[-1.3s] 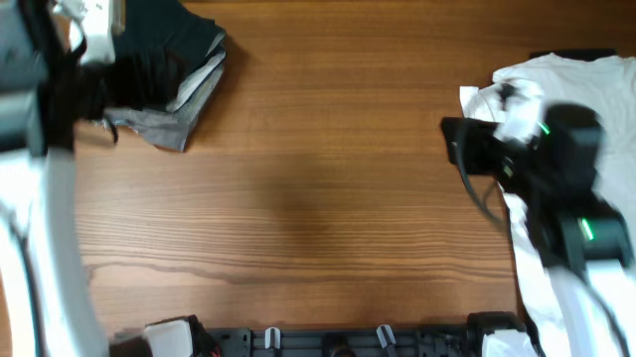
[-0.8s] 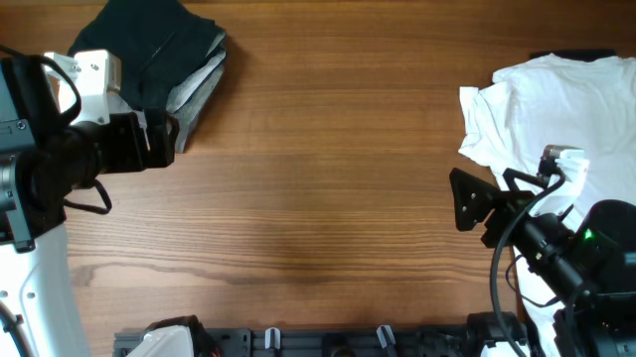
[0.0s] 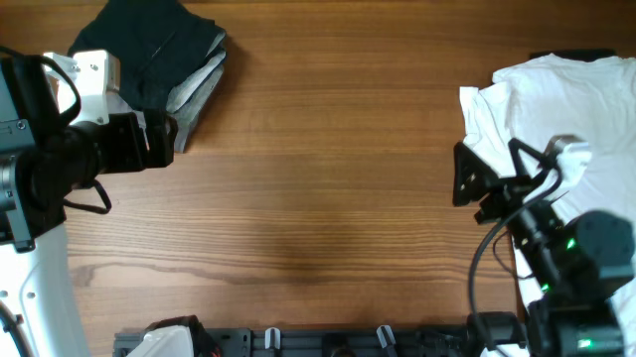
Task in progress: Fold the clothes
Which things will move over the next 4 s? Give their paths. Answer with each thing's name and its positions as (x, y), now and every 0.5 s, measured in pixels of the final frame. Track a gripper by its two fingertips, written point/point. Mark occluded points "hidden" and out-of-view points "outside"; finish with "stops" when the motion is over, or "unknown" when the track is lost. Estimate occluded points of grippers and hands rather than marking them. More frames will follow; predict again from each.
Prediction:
robot's left gripper: (111, 128)/(176, 126) (111, 128)/(176, 126) (111, 128)/(176, 126) (111, 128)/(176, 126) (97, 93)/(173, 103) (147, 162)/(212, 175) (171, 181)/(226, 190) (177, 186)/(230, 193) (177, 186)/(230, 193)
robot's right gripper: (457, 149)/(509, 144) (439, 198)/(486, 191) stops

